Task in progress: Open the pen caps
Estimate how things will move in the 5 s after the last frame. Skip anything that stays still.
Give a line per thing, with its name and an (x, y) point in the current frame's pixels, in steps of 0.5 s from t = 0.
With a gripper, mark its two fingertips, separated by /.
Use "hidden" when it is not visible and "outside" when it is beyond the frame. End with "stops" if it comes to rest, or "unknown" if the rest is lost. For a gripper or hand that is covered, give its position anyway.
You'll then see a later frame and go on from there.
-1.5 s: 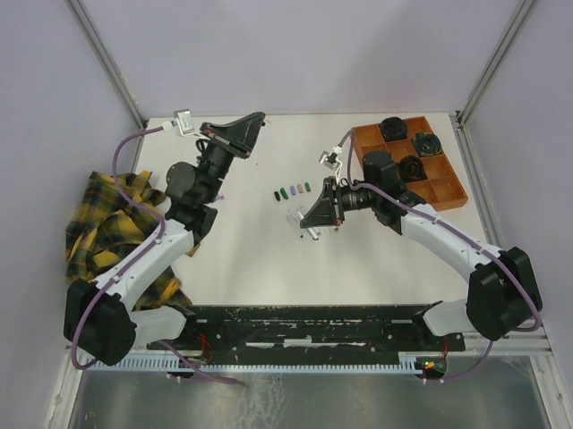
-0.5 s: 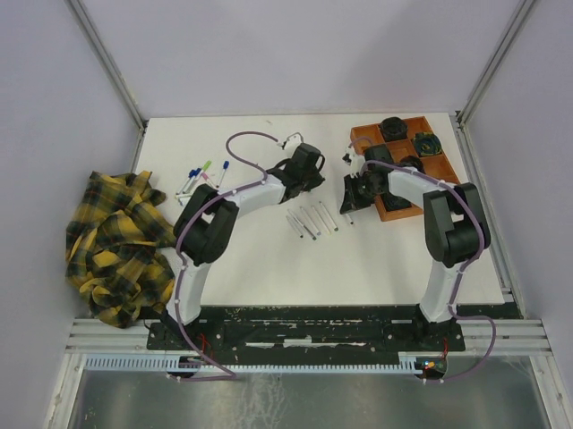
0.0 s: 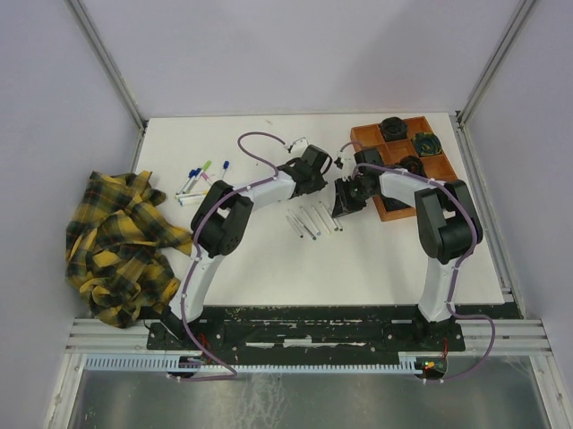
white pen with pink tip: (214, 187) (214, 187) (214, 187) (214, 187) (214, 187) (214, 187) (214, 186) (214, 183) (234, 189) (263, 204) (286, 214)
pink pen cap: (205, 176) (205, 176) (205, 176) hidden hidden hidden hidden hidden (236, 174) (256, 184) (278, 193)
robot's left gripper: (318, 185)/(320, 184) (314, 184)/(321, 181) (279, 170)/(294, 168) (214, 182)/(229, 175) (207, 183)/(217, 178) (207, 182)/(213, 180) (210, 183)/(212, 182) (211, 181)/(212, 181) (224, 176)/(226, 175) (264, 197)/(265, 197) (286, 208)/(286, 208)
robot's right gripper: (334, 215)/(338, 215) (334, 210)/(340, 208) (337, 200)/(342, 197) (337, 198)/(341, 194) (336, 199)/(341, 195) (336, 200)/(341, 196) (336, 200)/(341, 196) (335, 201)/(340, 196) (334, 201)/(338, 196) (324, 203)/(328, 193) (307, 216)/(309, 203)

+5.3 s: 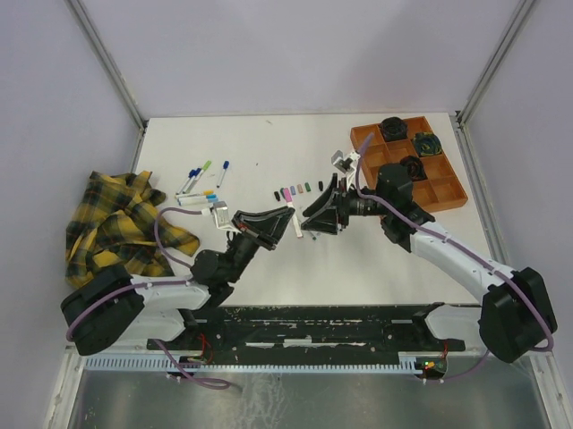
white pen with pink tip: (294, 215) (299, 213) (299, 213) (301, 212) (303, 213) (304, 214) (304, 214) (303, 214) (306, 219) (311, 220) (320, 218)
robot's left gripper: (292, 207)/(292, 207) (301, 205)/(302, 206) (300, 204)/(301, 205) (286, 195)/(298, 202) (300, 193)/(306, 195) (302, 193)/(305, 195) (301, 193)/(303, 194) (301, 195)/(301, 195) (305, 195)/(305, 195) (298, 173)/(298, 173) (245, 119)/(245, 119)
robot's right gripper: (301, 226)/(303, 213) (296, 231)/(297, 224) (296, 228)/(296, 226) (299, 227)/(299, 225) (301, 232)/(301, 230) (301, 233)/(301, 231) (301, 233)/(301, 231) (301, 233)/(301, 232) (301, 222)/(301, 218) (297, 202)/(297, 202) (317, 215)/(317, 215)

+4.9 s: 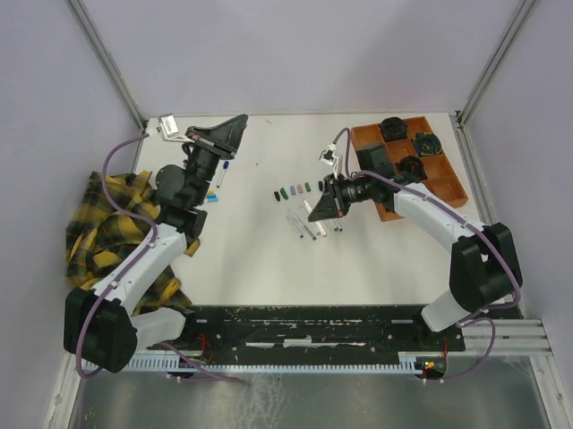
white pen with pink tip: (315, 219) (342, 216) (349, 216) stops
robot's left gripper: (244, 115)/(244, 115) (261, 157)/(261, 157) (271, 184)/(271, 184) (285, 195)/(285, 195) (296, 195)/(296, 195) (317, 186)/(317, 186) (337, 180)/(337, 180) (329, 186)/(333, 185) (325, 180)/(332, 179) (254, 164)/(271, 163) (222, 171)/(237, 168)
robot's right gripper: (310, 217)/(310, 217) (342, 212)/(342, 212) (346, 216)/(348, 215) (346, 216)/(350, 215) (346, 214)/(351, 213) (351, 198)/(356, 197) (359, 190)/(365, 189) (360, 189)/(365, 188) (360, 189)/(365, 188) (358, 188)/(363, 187) (356, 191)/(361, 190)

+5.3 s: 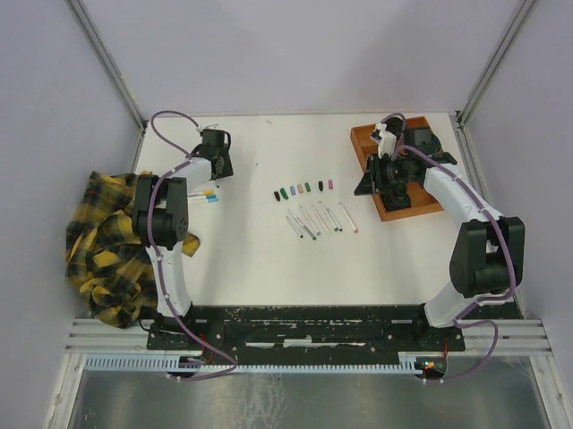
white pen with blue tip: (222, 175) (223, 173) (239, 183) (257, 197) (275, 208) (289, 212) (300, 214) (302, 214) (302, 214) (305, 215) (306, 217)
blue pen cap: hidden hidden (242, 173) (254, 182) (270, 192) (285, 195) (297, 197) (300, 197) (301, 197) (299, 199) (299, 202)
robot's left gripper: (217, 175)/(227, 173) (224, 174)/(224, 174) (238, 183)/(238, 183) (270, 203)/(270, 203) (278, 210)/(278, 210) (293, 210)/(293, 210) (301, 210)/(301, 210) (304, 211)/(304, 211) (302, 208)/(306, 213) (285, 193)/(298, 203) (295, 195)/(303, 202)
robot's right gripper: (356, 192)/(361, 191) (355, 193)/(360, 192) (352, 188)/(355, 186) (343, 189)/(348, 176) (311, 218)/(311, 201) (299, 232)/(300, 220) (297, 231)/(298, 224) (297, 229)/(297, 225) (297, 227)/(297, 225) (300, 228)/(300, 226) (303, 233)/(303, 231)

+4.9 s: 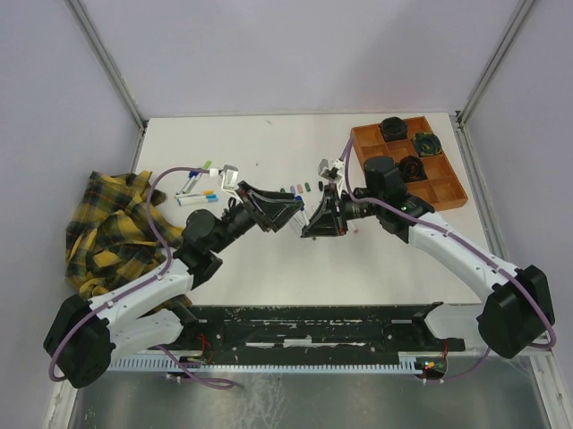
white pen with blue tip: (306, 217) (306, 219) (306, 219) (308, 218) (310, 217) (310, 206) (316, 212) (350, 202) (362, 212) (358, 218) (357, 218)
blue pen cap: (299, 202) (299, 204) (299, 204) (300, 203) (302, 202) (304, 192) (271, 144) hidden hidden hidden hidden
robot's left gripper: (294, 194)/(302, 201) (302, 200)/(306, 203) (305, 201)/(306, 202) (306, 200)/(307, 201) (307, 199)/(308, 200) (307, 191)/(308, 191) (262, 119)/(264, 119) (282, 150)/(283, 149) (309, 184)/(310, 184) (317, 188)/(319, 187) (326, 184)/(328, 183)
robot's right gripper: (303, 232)/(303, 230) (303, 234)/(303, 232) (304, 234)/(304, 233) (305, 219)/(306, 214) (304, 215)/(304, 212) (304, 211)/(304, 211) (304, 215)/(304, 215) (344, 198)/(344, 198) (359, 212)/(360, 212) (354, 215)/(358, 214) (356, 211)/(361, 210)

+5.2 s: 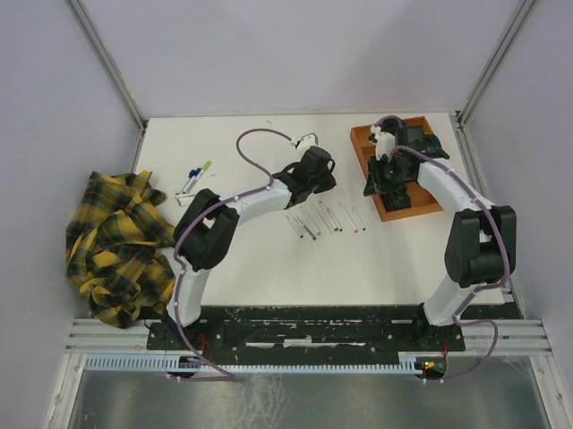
robot's left gripper: (330, 181)/(333, 180) (340, 179)/(343, 179) (339, 184)/(342, 183) (337, 185)/(343, 184) (335, 182)/(343, 181) (301, 175)/(313, 175) (228, 191)/(241, 186) (209, 173)/(220, 165) (184, 170)/(197, 165) (178, 182)/(185, 180) (184, 184)/(188, 183)
robot's right gripper: (365, 193)/(370, 192) (379, 184)/(384, 184) (379, 184)/(384, 183) (378, 184)/(383, 184) (378, 184)/(383, 184) (375, 182)/(380, 181) (372, 183)/(376, 182) (366, 186)/(370, 185) stops

